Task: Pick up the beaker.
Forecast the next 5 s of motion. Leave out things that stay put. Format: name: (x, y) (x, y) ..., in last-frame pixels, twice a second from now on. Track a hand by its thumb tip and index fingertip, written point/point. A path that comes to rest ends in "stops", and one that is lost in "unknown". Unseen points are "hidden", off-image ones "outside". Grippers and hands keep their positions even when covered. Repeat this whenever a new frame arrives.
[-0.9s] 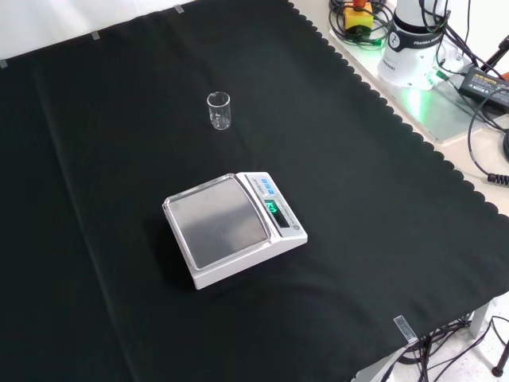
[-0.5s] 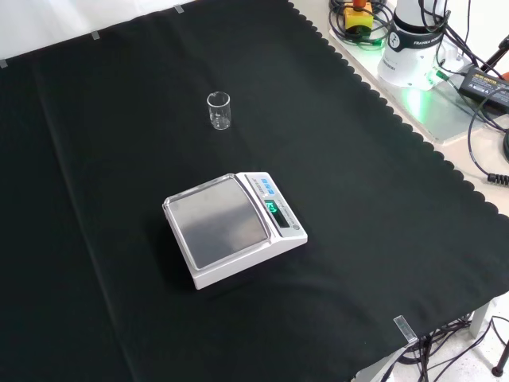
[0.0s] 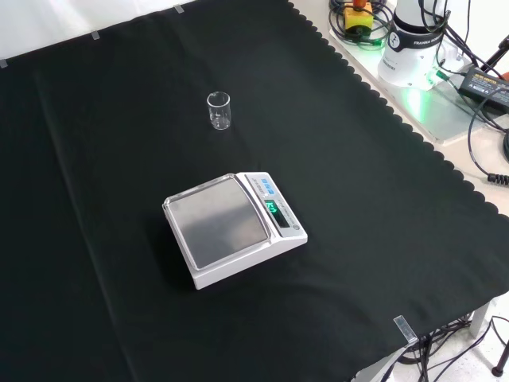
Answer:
clear glass beaker: (220, 111) (220, 111) (220, 111) (220, 111) (220, 111) (220, 111) (220, 111) (220, 111) (220, 111) (228, 112) (238, 114)
white five-fingered robot hand: outside outside (247, 42)/(189, 16) (244, 61)/(189, 37) (239, 82)/(188, 60) (231, 81)/(186, 61) (228, 92)/(188, 72) (228, 114)/(187, 96) (230, 120)/(188, 102) (237, 123)/(201, 104) (244, 126)/(218, 108)

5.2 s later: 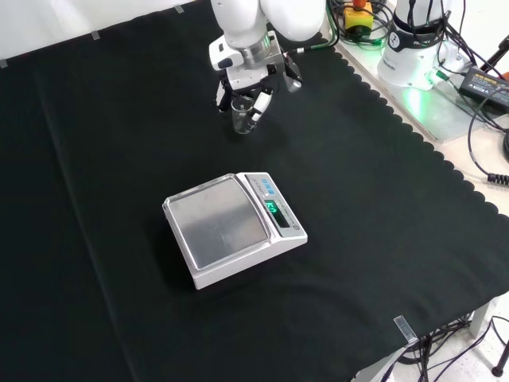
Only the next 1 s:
clear glass beaker: (243, 115) (239, 102) (238, 68)
white five-fingered robot hand: (247, 127)/(225, 109) (246, 114)/(222, 96) (247, 81)/(220, 66)

